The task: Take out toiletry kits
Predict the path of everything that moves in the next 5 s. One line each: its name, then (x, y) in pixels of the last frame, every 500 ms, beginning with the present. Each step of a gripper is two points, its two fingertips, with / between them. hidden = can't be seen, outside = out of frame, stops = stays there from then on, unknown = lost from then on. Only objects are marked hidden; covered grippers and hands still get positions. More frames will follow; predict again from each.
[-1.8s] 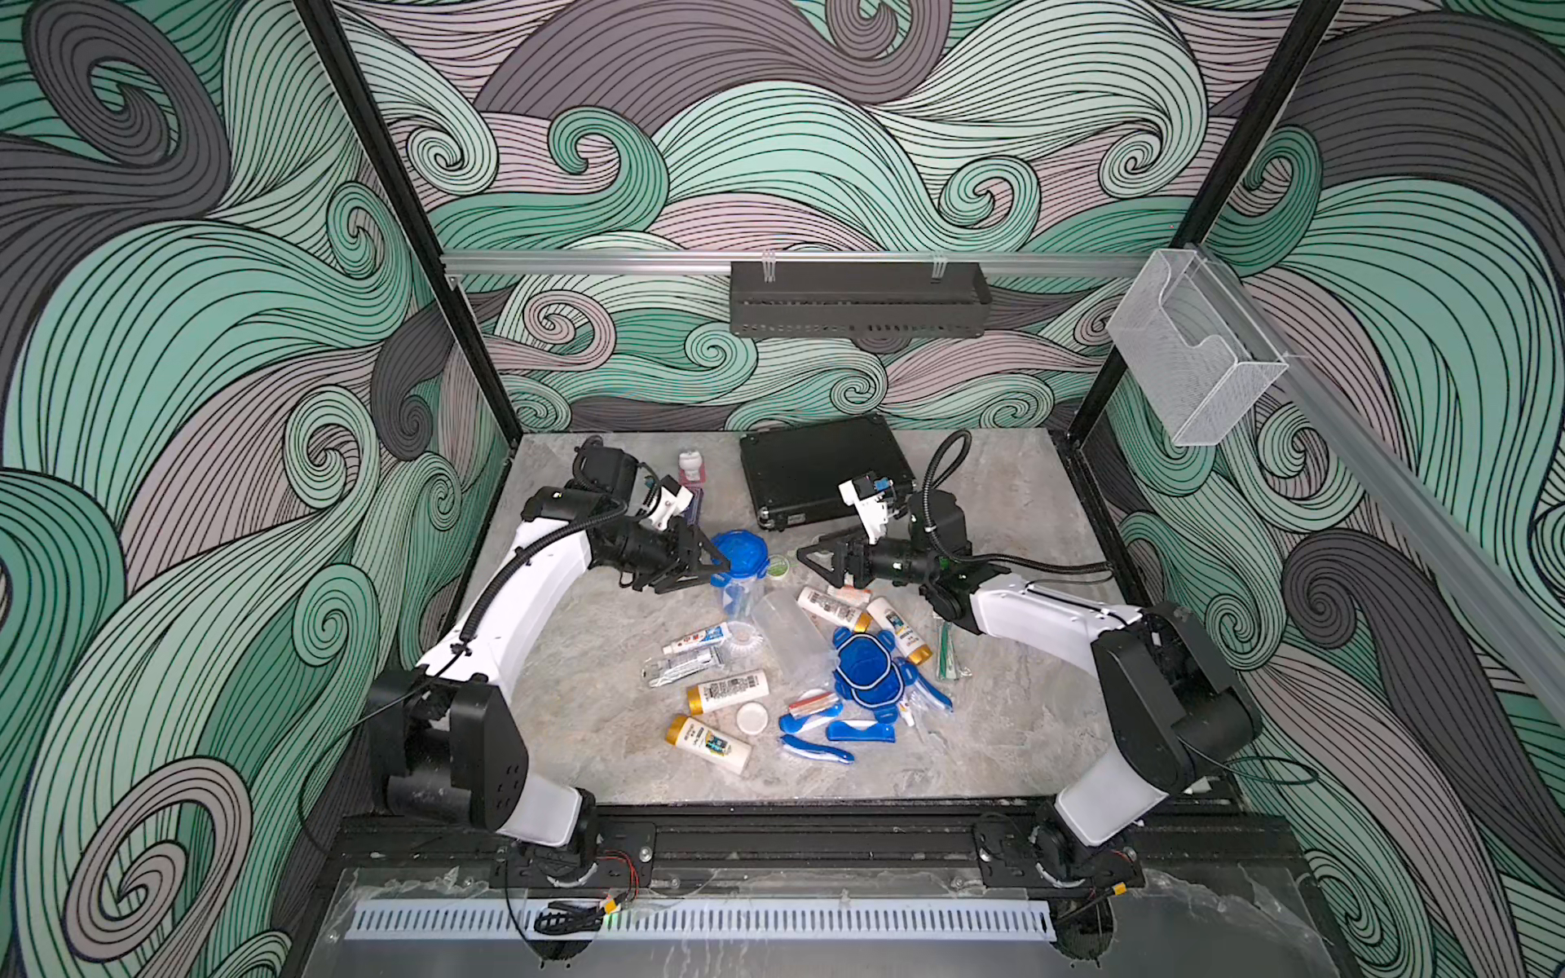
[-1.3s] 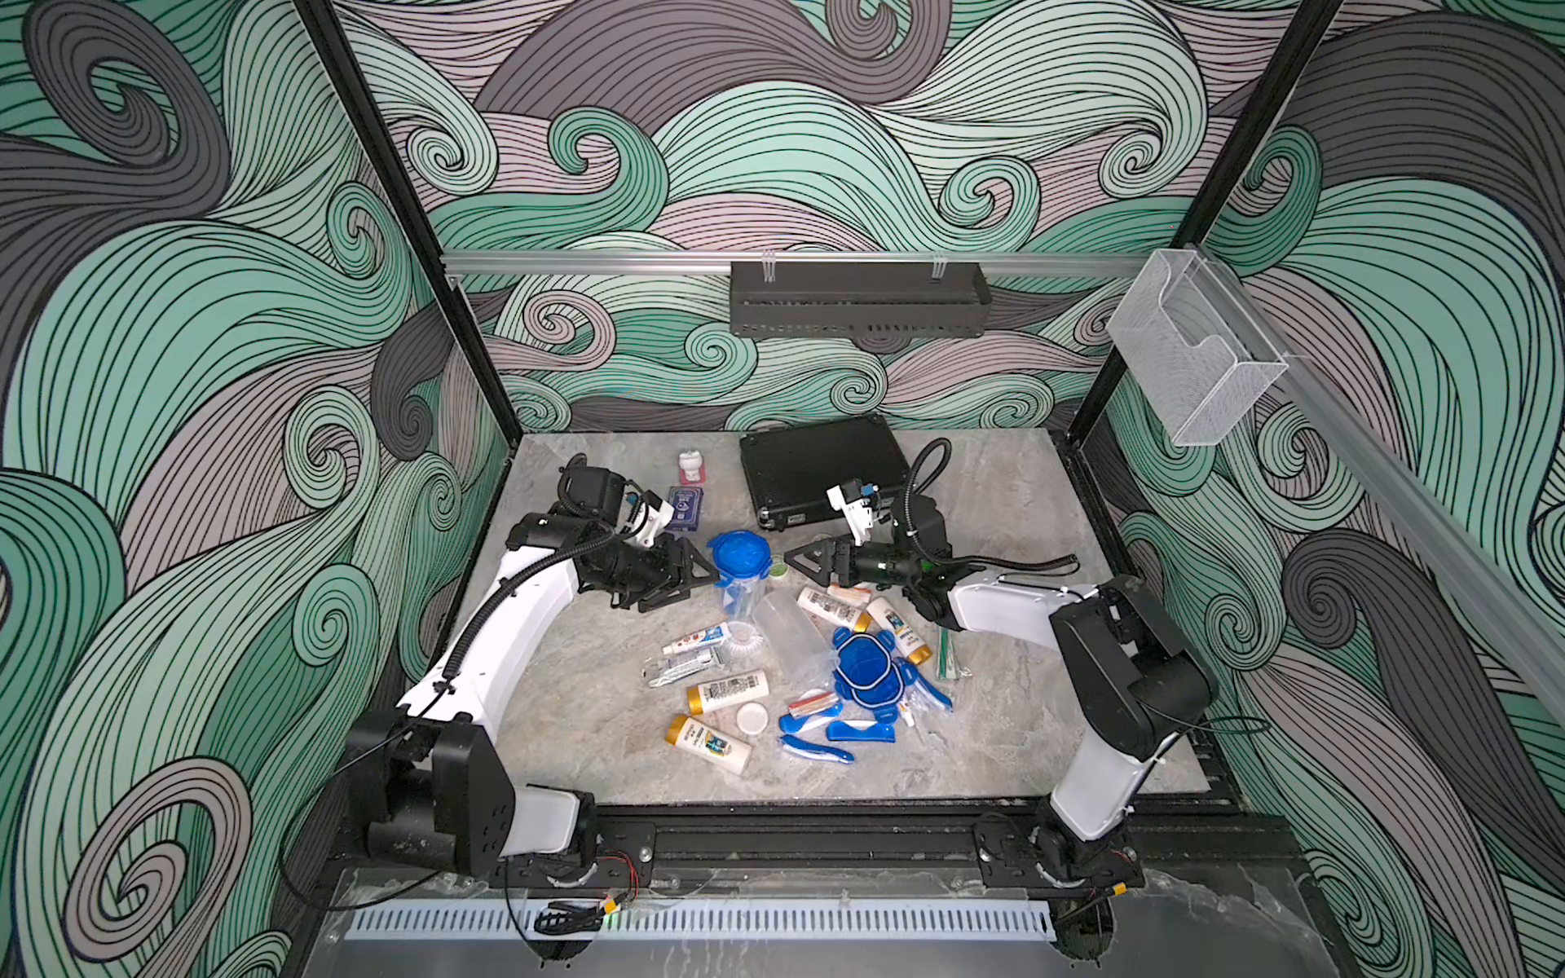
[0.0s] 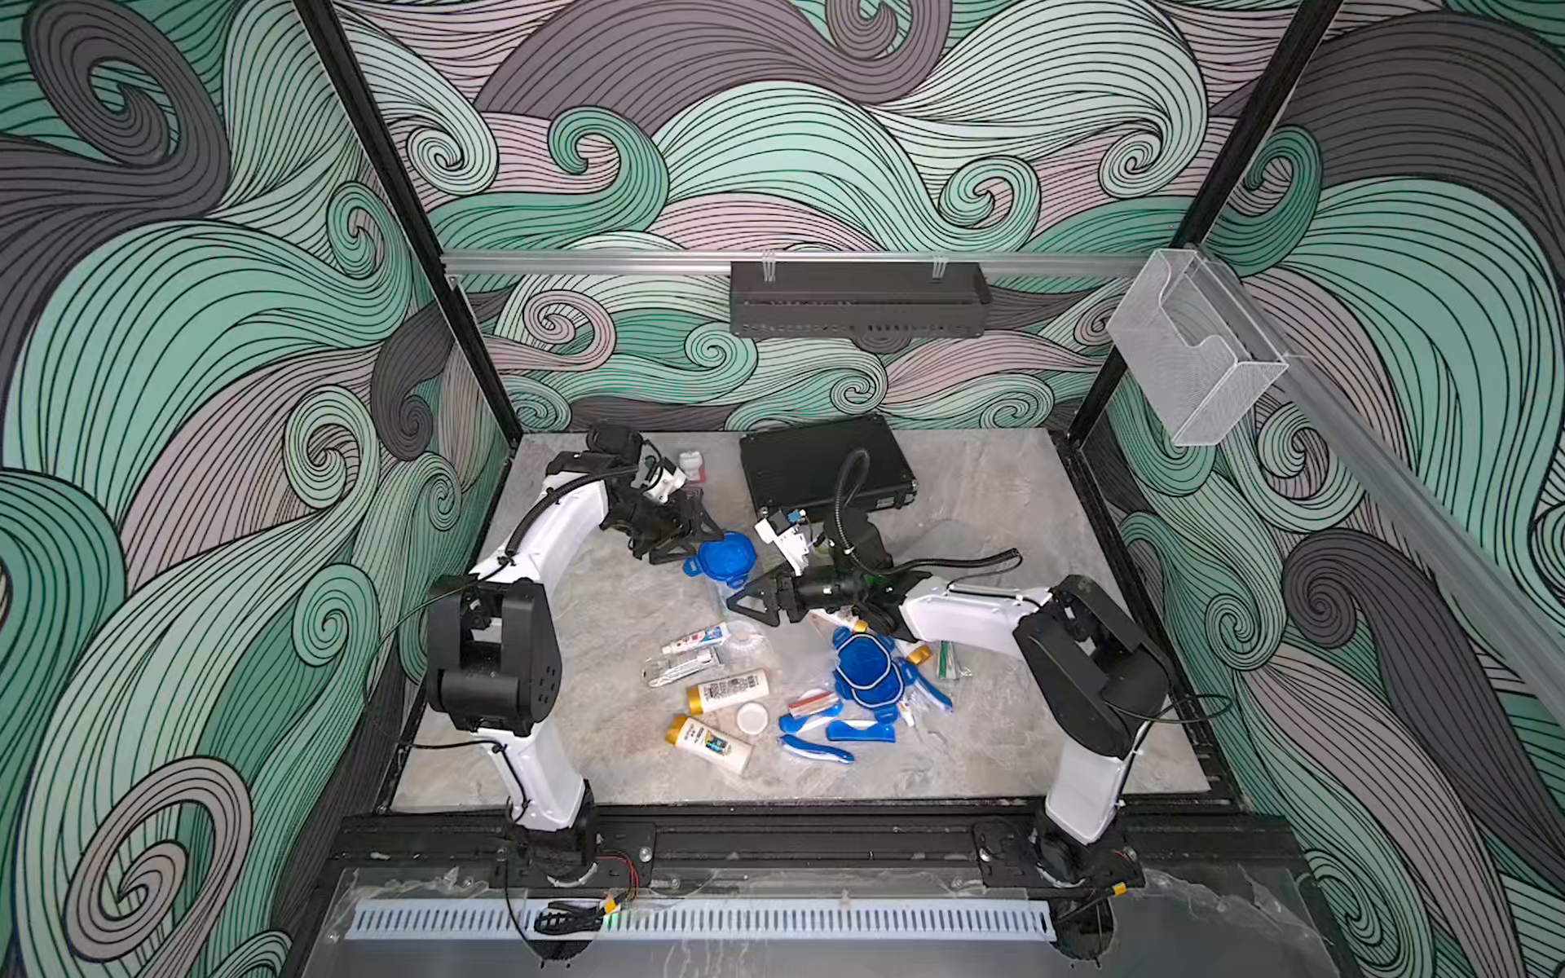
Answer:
robot's left gripper: (694, 553)/(720, 537) (720, 524)/(734, 512) (742, 541)/(750, 530) (747, 544)/(752, 536) (750, 549)/(754, 542) (748, 548)/(752, 542) (748, 547)/(751, 543) (748, 547)/(751, 543) (750, 550)/(752, 545) (744, 546)/(753, 532) (695, 530)/(718, 504)
robot's right gripper: (728, 604)/(745, 591) (731, 602)/(748, 585) (730, 600)/(746, 582) (724, 602)/(740, 587) (707, 599)/(727, 585) (703, 596)/(724, 585) (702, 588)/(724, 580) (700, 583)/(719, 579) (694, 601)/(704, 589) (722, 604)/(728, 580) (760, 580)/(776, 559)

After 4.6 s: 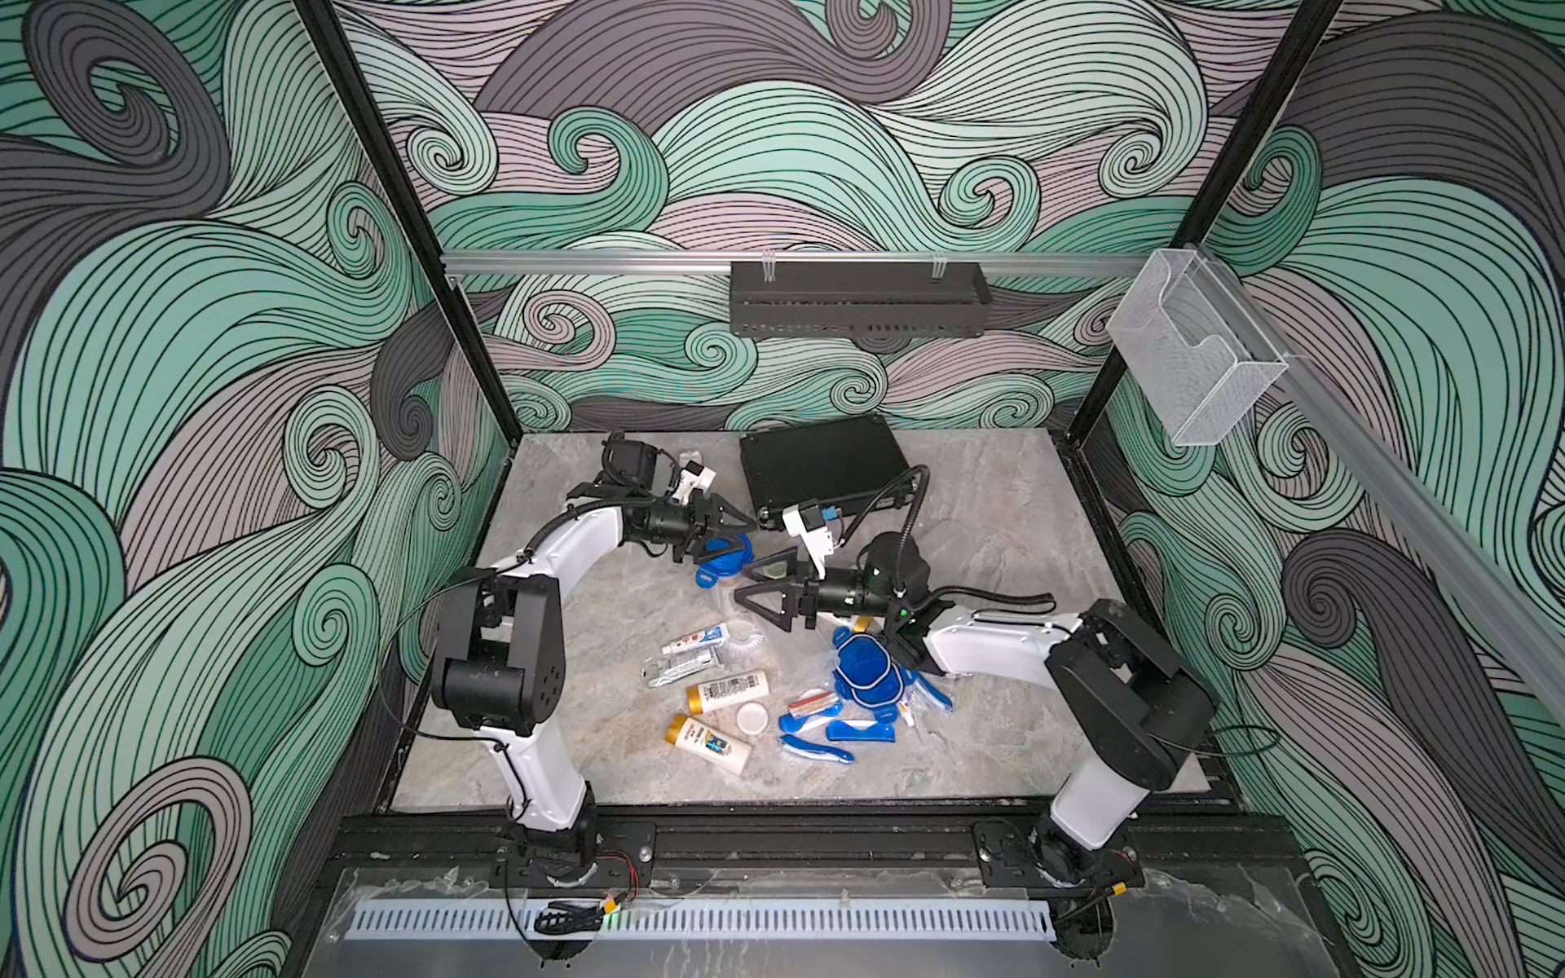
blue container lid: (721, 557) (720, 554) (719, 551) (737, 561) (759, 574) (767, 573) (768, 574) hidden hidden (765, 584) (765, 584)
clear plastic container: (729, 582) (726, 580) (724, 577) (723, 575) (722, 573) (721, 572) (721, 572) (719, 571) (714, 569) (708, 573) (695, 579)
robot's left gripper: (740, 545)/(753, 526) (683, 533)/(706, 505) (688, 555)/(701, 530) (693, 534)/(697, 526) (712, 507)/(717, 500) (726, 520)/(749, 505) (617, 555)/(652, 529) (613, 556)/(649, 530) (611, 558)/(647, 533) (585, 564)/(626, 541) (610, 604)/(653, 585)
robot's right gripper: (736, 595)/(743, 571) (761, 581)/(777, 561) (763, 587)/(780, 567) (764, 588)/(781, 567) (767, 590)/(785, 570) (796, 571)/(825, 546) (743, 607)/(773, 563) (708, 585)/(739, 543) (695, 574)/(717, 545) (679, 528)/(706, 515) (687, 556)/(713, 579)

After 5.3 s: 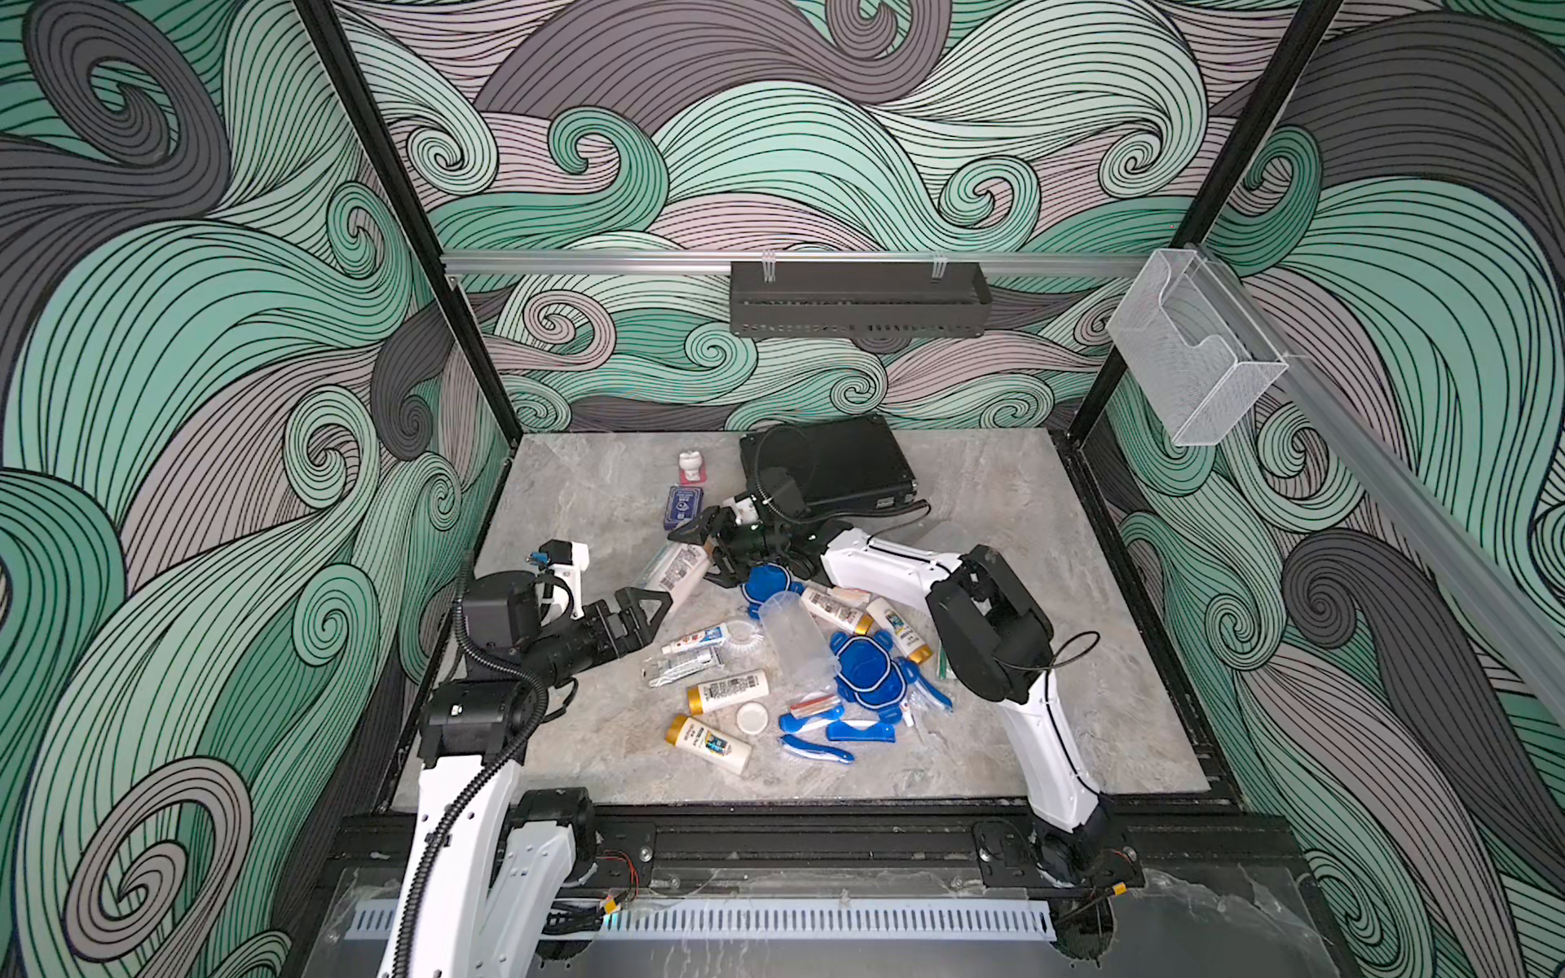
clear plastic container: (677, 575) (653, 553) (654, 552) (661, 547) (664, 545) (665, 542) (664, 544) (662, 549) (651, 564) (635, 583) (628, 585)
white bottle with orange cap: (677, 575) (654, 552) (659, 549) (666, 544) (669, 543) (674, 538) hidden hidden hidden (753, 540) (753, 540)
pale wrapped soap bar: (672, 572) (652, 550) (662, 547) (671, 544) (672, 543) (675, 540) (684, 543) (695, 550) stops
robot's left gripper: (622, 618)/(667, 598) (601, 611)/(652, 584) (612, 577)/(653, 552) (629, 562)/(662, 538) (627, 564)/(660, 539) (628, 568)/(660, 543) (624, 571)/(658, 546) (618, 565)/(653, 540) (604, 574)/(642, 551) (592, 604)/(634, 582) (588, 587)/(631, 566)
robot's right gripper: (670, 536)/(688, 567) (648, 512)/(660, 546) (647, 518)/(658, 554) (660, 506)/(669, 543) (658, 505)/(666, 543) (657, 504)/(664, 546) (663, 507)/(669, 556) (674, 515)/(681, 568) (712, 509)/(724, 560) (748, 491)/(773, 531) (760, 512)/(791, 547)

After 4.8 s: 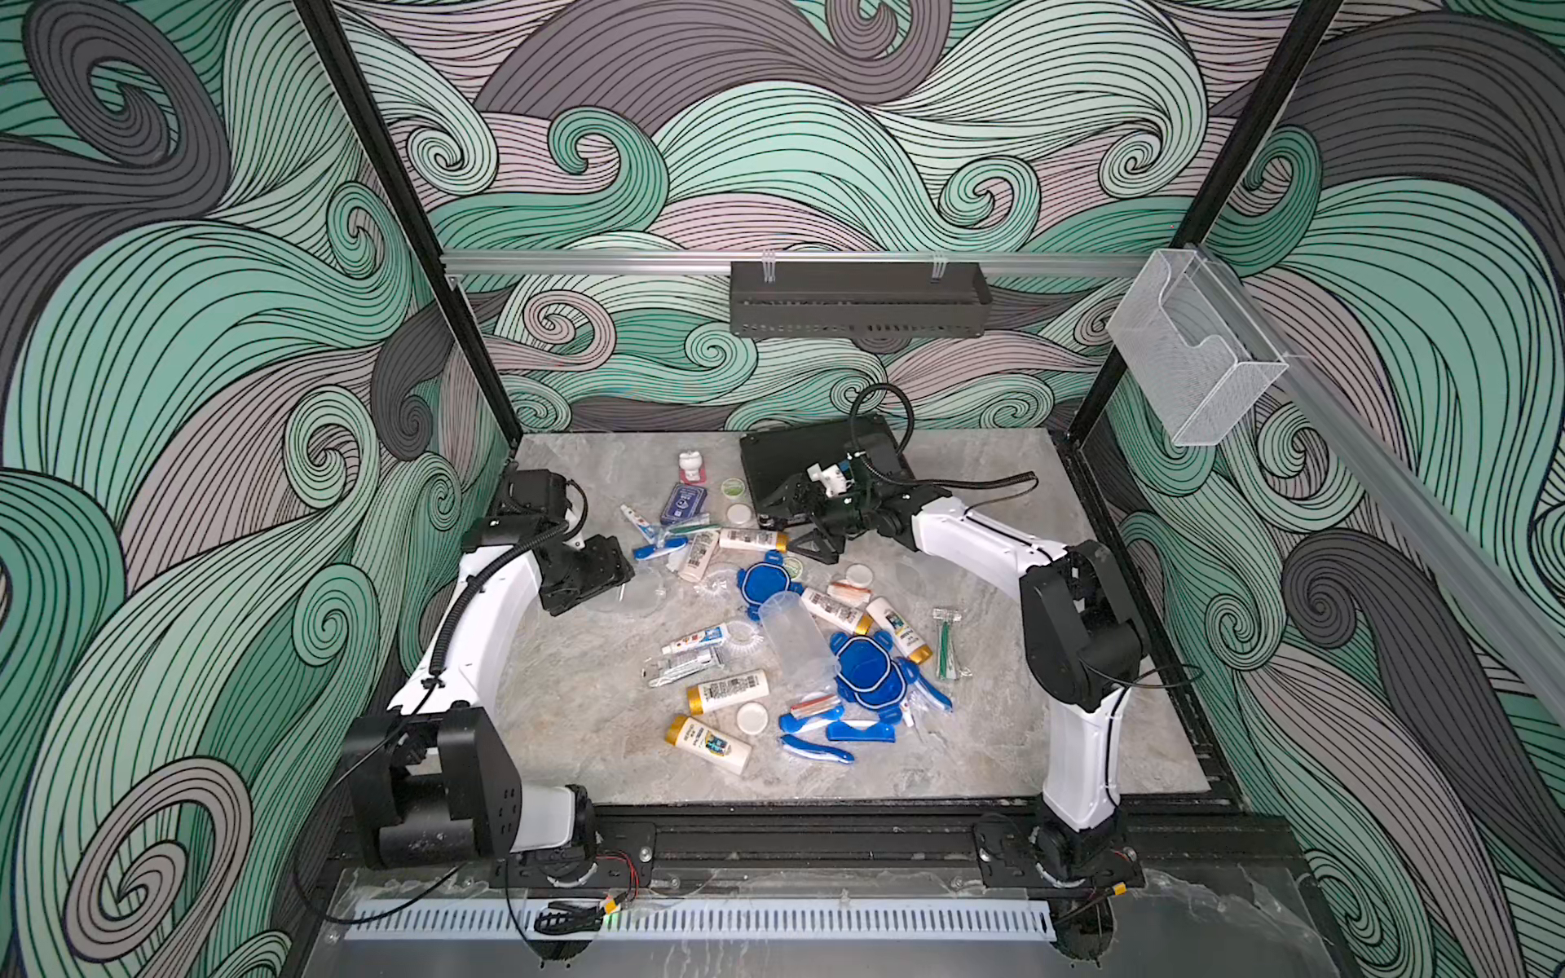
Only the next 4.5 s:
clear plastic container: (631, 584) (623, 587) (623, 588) (623, 589) (621, 589) (613, 589) (594, 625) hidden hidden hidden
robot's left gripper: (587, 595)/(630, 574) (557, 601)/(613, 572) (568, 617)/(618, 586) (576, 600)/(621, 573) (598, 577)/(628, 561) (584, 592)/(617, 545) (538, 599)/(584, 555) (573, 590)/(634, 578) (587, 573)/(647, 576) (571, 560)/(628, 556)
robot's right gripper: (758, 508)/(788, 545) (770, 507)/(803, 539) (780, 514)/(814, 544) (788, 520)/(823, 548) (795, 522)/(830, 552) (799, 530)/(836, 557) (856, 535)/(906, 540) (969, 586)/(1033, 586) (981, 580)/(1041, 586) (977, 554)/(1036, 558)

